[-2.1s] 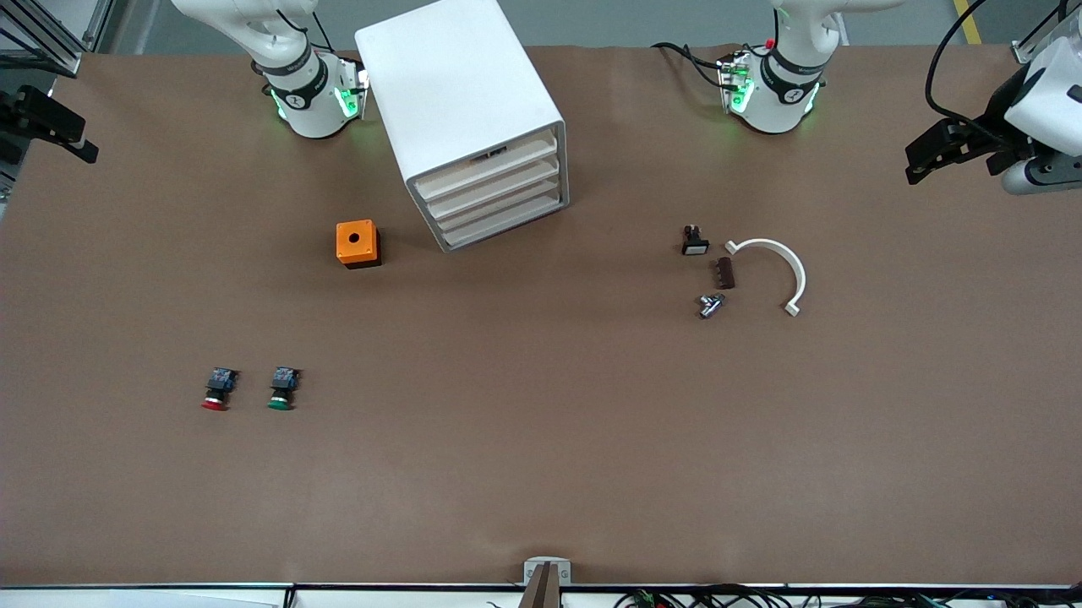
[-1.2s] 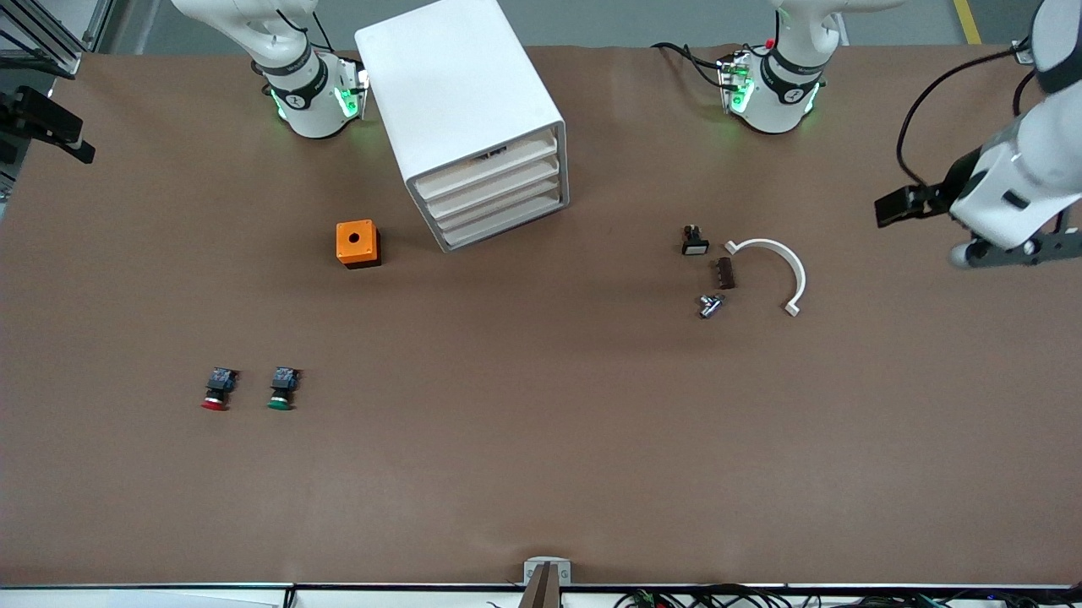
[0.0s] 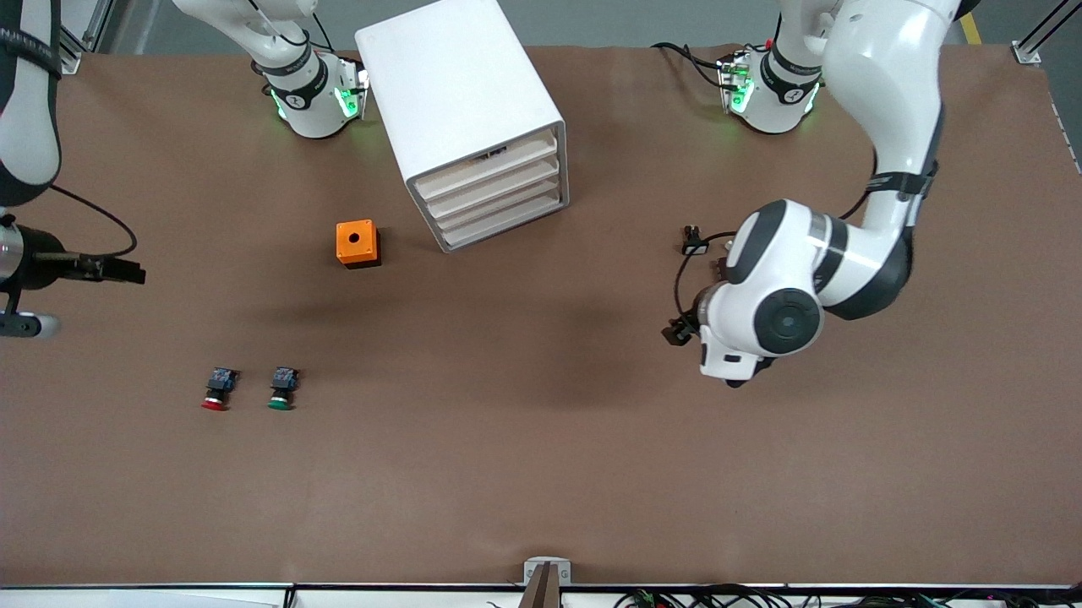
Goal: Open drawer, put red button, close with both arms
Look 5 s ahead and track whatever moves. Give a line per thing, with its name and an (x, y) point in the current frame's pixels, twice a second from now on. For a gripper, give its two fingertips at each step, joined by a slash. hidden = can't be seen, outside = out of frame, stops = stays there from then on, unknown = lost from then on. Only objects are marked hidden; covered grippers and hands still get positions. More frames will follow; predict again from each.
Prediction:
red push button: (218, 388) (218, 388) (218, 388) (218, 388) (218, 388) (219, 388) (220, 369) (297, 328) (423, 278) (478, 245) (491, 242)
white cabinet drawer: (475, 150) (475, 150) (475, 150) (475, 150) (475, 150) (479, 158) (503, 195) (513, 213) stops
robot's left gripper: (670, 323)/(710, 290) (601, 296)/(623, 251) (552, 260)/(554, 217) (517, 228)/(510, 197) (496, 201)/(488, 179) (493, 190)/(492, 186) (520, 237)/(519, 233) (544, 276)/(542, 258) (598, 330)/(593, 288) (656, 347)/(664, 295) (685, 348)/(715, 304)
robot's right gripper: (82, 276)/(142, 279) (139, 343)/(183, 355) (177, 372)/(217, 385) (195, 380)/(234, 392) (200, 379)/(236, 389) (216, 381)/(233, 385) (212, 362)/(229, 369) (317, 310)/(332, 322) (433, 262)/(447, 277) (491, 230)/(503, 245) (500, 228)/(512, 243)

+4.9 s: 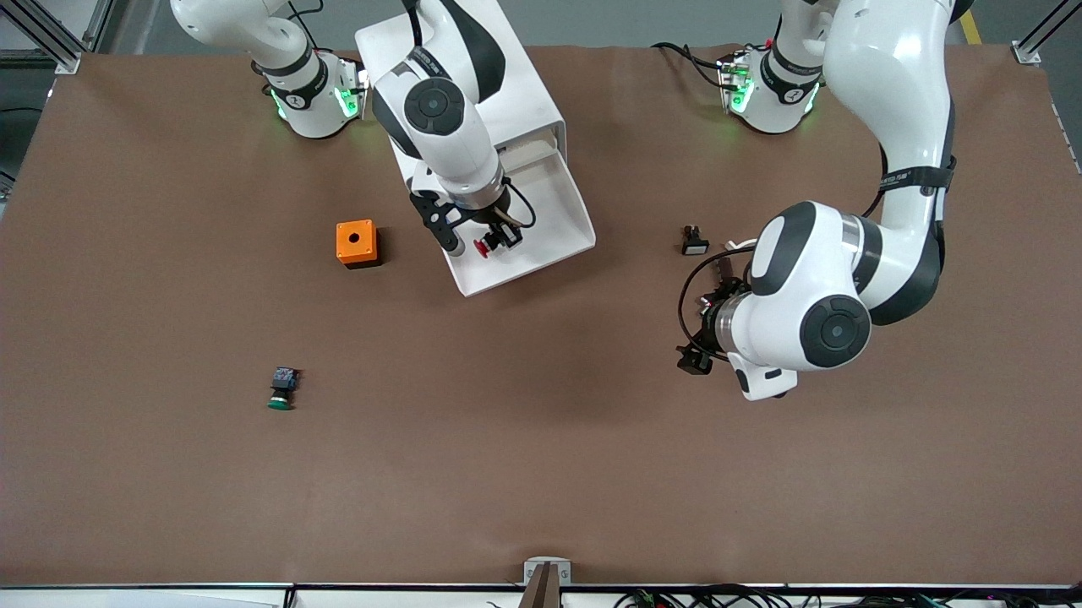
white cabinet drawer: (511, 216) (511, 216) (511, 216) (511, 216) (499, 195) (486, 170) (475, 150) stops
robot's left gripper: (682, 349)/(707, 301) (684, 342)/(730, 315) (619, 329)/(667, 314) (577, 321)/(622, 306) (526, 286)/(569, 267) (498, 243)/(539, 224) (483, 210)/(522, 188) (514, 251)/(554, 224) (655, 310)/(699, 273) (816, 300)/(869, 266) (894, 255)/(958, 229)
robot's right gripper: (500, 227)/(512, 242) (503, 228)/(515, 243) (508, 224)/(519, 240) (490, 218)/(522, 251) (366, 247)/(414, 273) (190, 273)/(246, 284) (82, 256)/(143, 260) (29, 230)/(94, 237) (3, 222)/(71, 231) (18, 218)/(88, 224) (24, 210)/(96, 216)

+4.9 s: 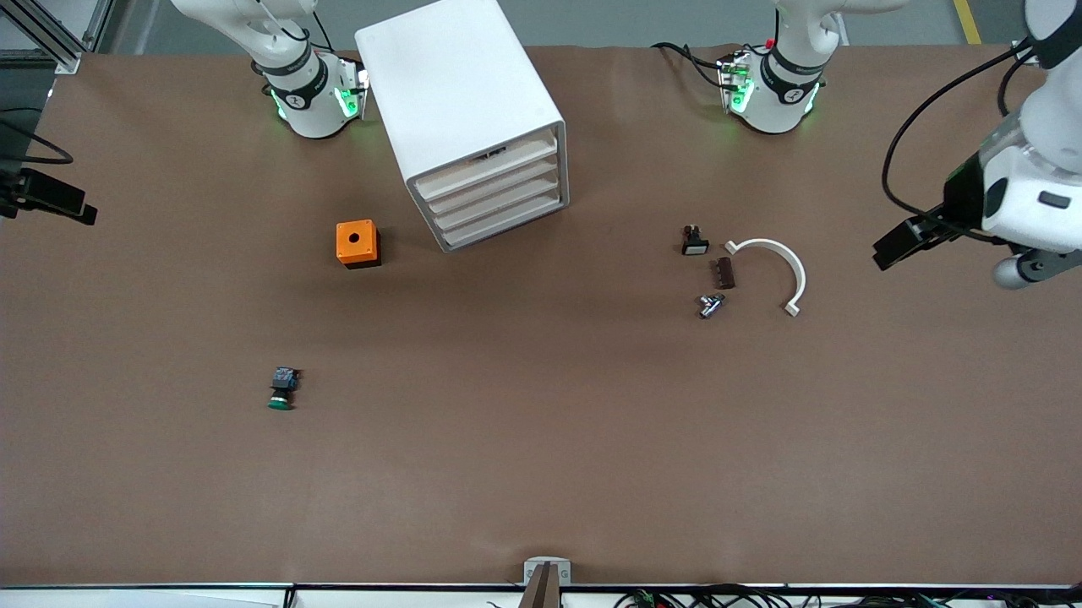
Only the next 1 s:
robot's left gripper: (880, 264)/(942, 237) (922, 212)/(994, 197) (909, 175)/(983, 166)

